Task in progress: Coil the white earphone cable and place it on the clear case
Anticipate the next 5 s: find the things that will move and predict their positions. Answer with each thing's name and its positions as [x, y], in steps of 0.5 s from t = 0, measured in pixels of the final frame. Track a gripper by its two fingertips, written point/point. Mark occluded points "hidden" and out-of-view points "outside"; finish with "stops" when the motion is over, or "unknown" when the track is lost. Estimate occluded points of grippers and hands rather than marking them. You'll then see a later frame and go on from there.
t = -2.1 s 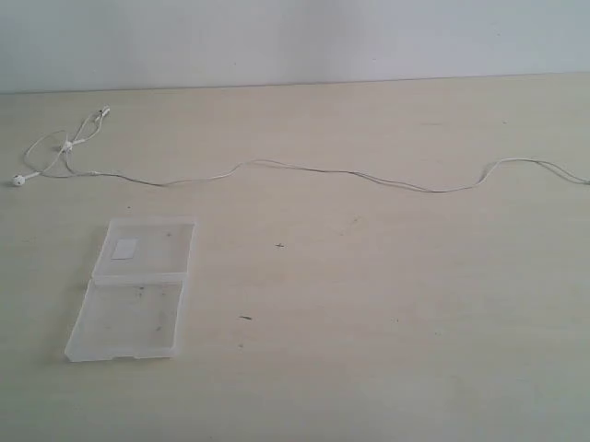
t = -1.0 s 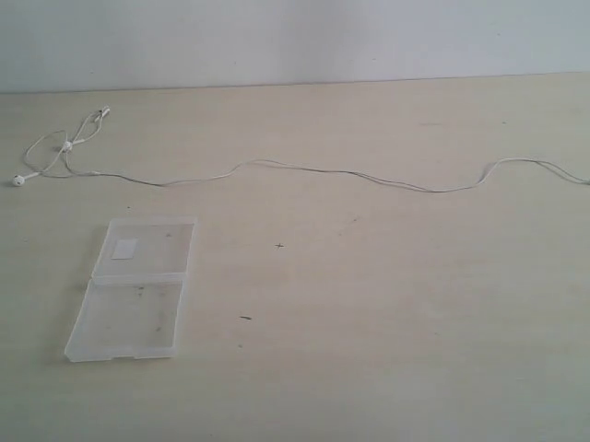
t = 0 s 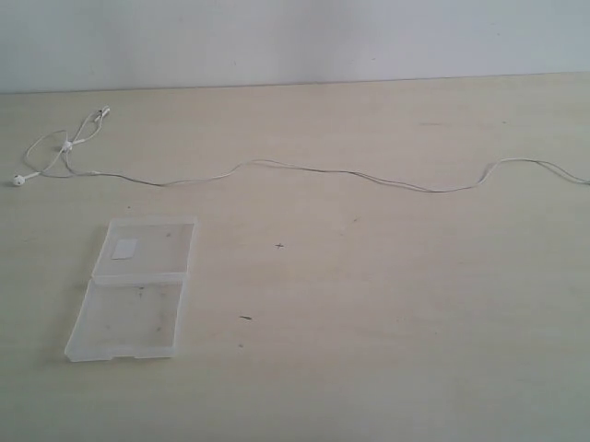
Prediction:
right gripper: outside outside outside [428, 122]/[424, 117] [335, 150]/[332, 145] [308, 162]/[302, 156] [304, 168]/[294, 161] [297, 171]/[288, 164] [294, 182]/[286, 174] [293, 182]/[285, 170] [293, 170]/[286, 151]

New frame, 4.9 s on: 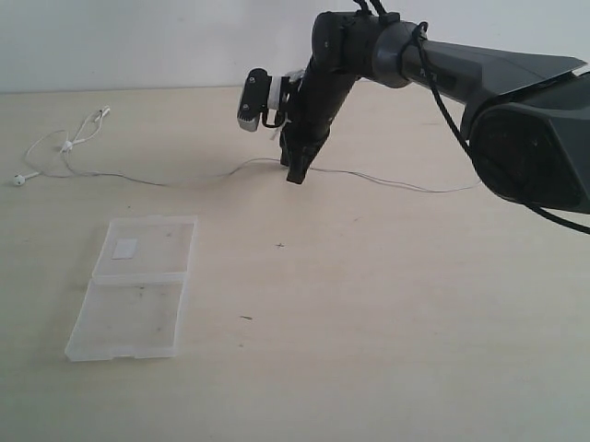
white earphone cable: [269, 164] [269, 144] [276, 115] [287, 98] [315, 99] [360, 118] [381, 131] [343, 140] [365, 147] [349, 147] [352, 142]
right gripper: [294, 182]/[286, 165] [289, 119]/[286, 96] [289, 64]/[290, 39] outside outside outside outside outside outside outside outside

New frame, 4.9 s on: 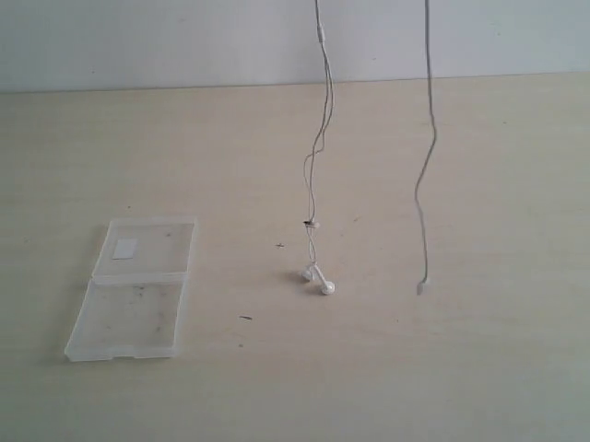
white earphone cable: [357, 143] [333, 137] [350, 141] [334, 139] [348, 144] [340, 144] [332, 147] [340, 166] [296, 157] [227, 138] [242, 126]
left gripper: outside [267, 20]/[230, 0] [334, 87]/[298, 34] [367, 119]/[331, 54] [400, 164]/[357, 103] [407, 161]/[361, 104] [397, 146]/[371, 110] [387, 146]/[384, 139] [336, 71]/[332, 65] [254, 0]/[251, 0] [265, 0]/[263, 0]

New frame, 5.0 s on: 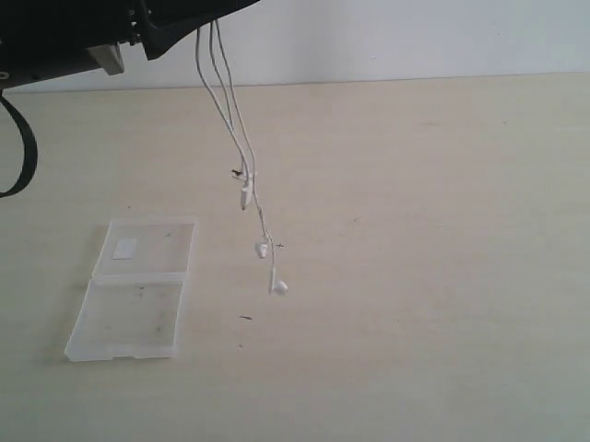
white earphone cable: [242, 126] [272, 120] [273, 118] [228, 148] [218, 157] [226, 153] [219, 157] [212, 161] [199, 168] [202, 146] [215, 132]
left gripper: [265, 0]/[263, 0] [265, 0]/[263, 0] [262, 0]/[259, 0] [260, 8]/[258, 5] [247, 15]/[244, 9] outside outside outside [189, 0]/[187, 0] [217, 0]/[214, 0] outside
right gripper: outside [447, 28]/[454, 20] [408, 76]/[429, 79] [404, 44]/[431, 50] [394, 58]/[403, 42] [348, 102]/[352, 64] [289, 123]/[305, 68] [231, 143]/[258, 73] [221, 187]/[235, 106] [216, 199]/[224, 115] [207, 191]/[217, 112]

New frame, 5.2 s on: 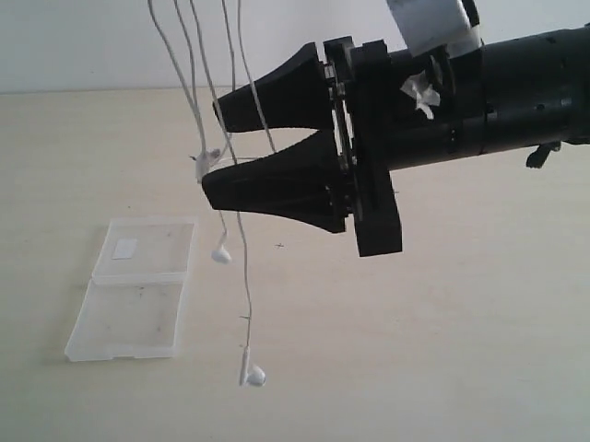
white earphone cable: [219, 134] [218, 113] [218, 127] [215, 129] [210, 122] [221, 131] [235, 133] [248, 132] [261, 130] [272, 134] [280, 153]
left gripper: outside outside outside outside outside outside outside outside outside [204, 122]/[201, 115] [172, 153]/[169, 147]
right gripper: [204, 190]/[215, 113] [206, 175]/[223, 106] [200, 180]/[215, 113] [173, 178]/[183, 115] [144, 164]/[157, 128] [164, 169]/[174, 145] [187, 162]/[194, 147] [216, 153]/[223, 140] [247, 143]/[254, 131] [269, 141]/[278, 129] [260, 147]/[267, 133]

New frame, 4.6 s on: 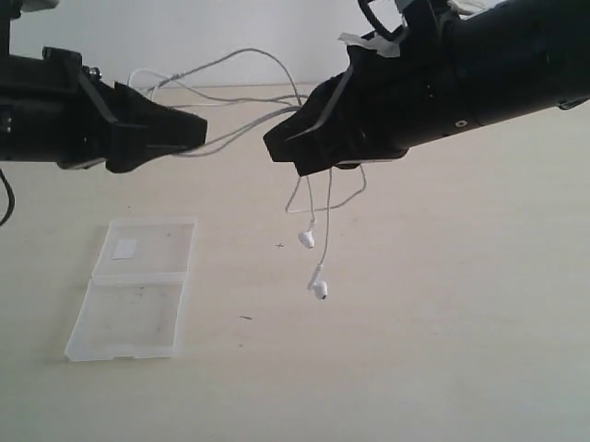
white earphone cable: [272, 138] [281, 155] [291, 172] [177, 199] [134, 223] [131, 242] [132, 258] [133, 268] [134, 288] [130, 296] [142, 289]
left gripper: [206, 134]/[203, 127] [167, 156]/[164, 150] [129, 179]/[125, 173] outside outside outside outside outside outside outside outside
right gripper: [267, 145]/[277, 133] [259, 147]/[265, 133] [251, 150]/[253, 133] [150, 169]/[160, 165] [114, 188]/[126, 188] [112, 209]/[124, 209] [113, 231]/[125, 231] [113, 243]/[124, 243] [122, 267]/[134, 267] [112, 273]/[124, 273] [130, 262]/[144, 261]

